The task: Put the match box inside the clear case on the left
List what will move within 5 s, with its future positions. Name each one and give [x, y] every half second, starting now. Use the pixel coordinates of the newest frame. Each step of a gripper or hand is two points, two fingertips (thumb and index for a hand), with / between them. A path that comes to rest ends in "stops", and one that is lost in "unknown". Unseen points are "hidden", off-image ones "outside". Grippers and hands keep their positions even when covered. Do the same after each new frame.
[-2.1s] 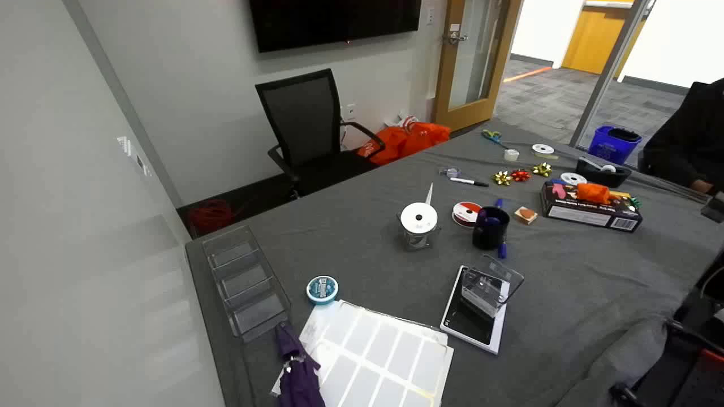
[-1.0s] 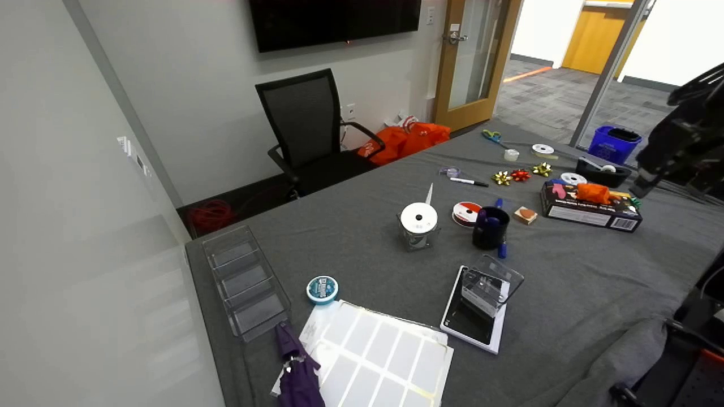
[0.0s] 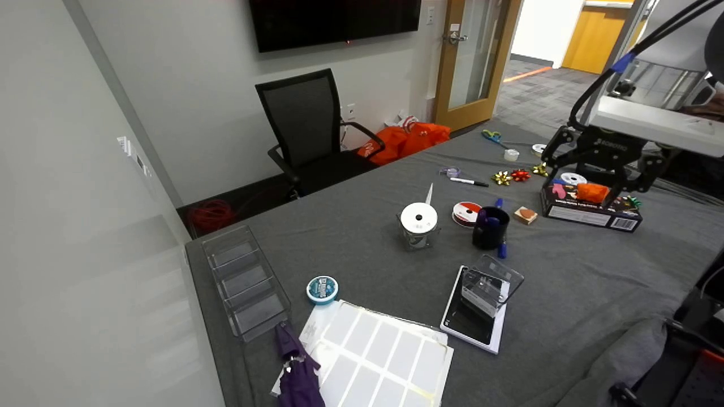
human hand: outside outside [673, 131]/[676, 141] [675, 132]/[685, 141] [684, 109]/[696, 119] [677, 99]/[688, 108] [673, 115]/[683, 124] [680, 129]/[689, 138] [683, 137]/[693, 146] stops
gripper: [601, 202]/[548, 184] [591, 183]/[544, 163] [566, 165]/[531, 145] [555, 170]/[527, 153] [556, 173]/[527, 157] [557, 175]/[528, 160] [555, 189]/[526, 175] [548, 200]/[521, 188] [551, 207]/[524, 196] [548, 214]/[521, 202] [540, 217]/[520, 208]

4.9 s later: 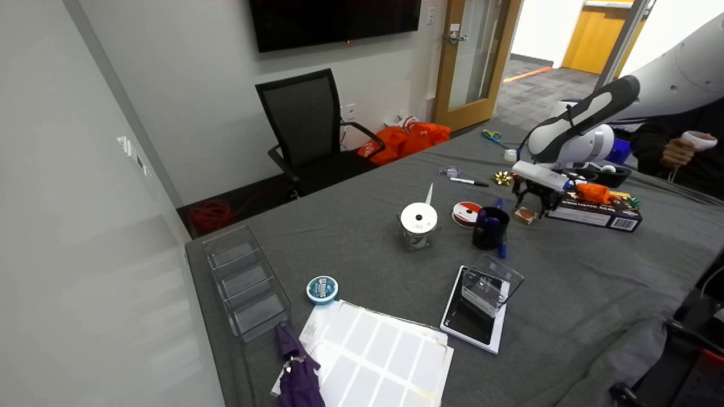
human hand: [683, 141]/[693, 149] [684, 138]/[695, 146] [685, 136]/[696, 144] [686, 132]/[697, 140] [689, 126]/[698, 136] [692, 120]/[699, 132] [684, 128]/[692, 139] [673, 139]/[683, 149] [672, 145]/[683, 156] [674, 142]/[684, 152] [685, 122]/[696, 131]
gripper: [541, 217]/[520, 207] [535, 214]/[524, 208] [531, 209]/[528, 207] [530, 209]/[530, 209] [534, 209]/[534, 209] [543, 206]/[538, 204] [542, 207]/[524, 197] [537, 213]/[514, 198] [533, 218]/[512, 202] [531, 217]/[518, 207] [531, 215]/[518, 206]

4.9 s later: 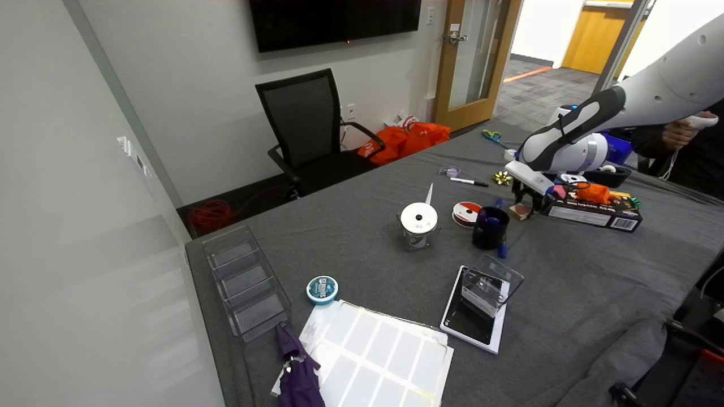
small tan and red match box: [520, 211] [522, 206] [527, 203] [534, 206] [545, 214] [551, 211] [544, 226] [535, 245] [524, 257] [516, 264] [507, 269]
human hand: [683, 123]/[695, 132] [694, 112]/[705, 123] [698, 112]/[709, 123] [704, 109]/[717, 119] [712, 96]/[721, 105] outside outside outside outside [719, 137]/[723, 146] [718, 135]/[723, 147]
gripper: [531, 216]/[518, 206] [534, 209]/[520, 200] [540, 207]/[525, 198] [546, 208]/[530, 199] [559, 215]/[540, 208] [565, 210]/[544, 203] [562, 218]/[541, 211] [553, 249]/[530, 242] [540, 258]/[515, 247] [532, 265]/[507, 253] [524, 272]/[500, 260]

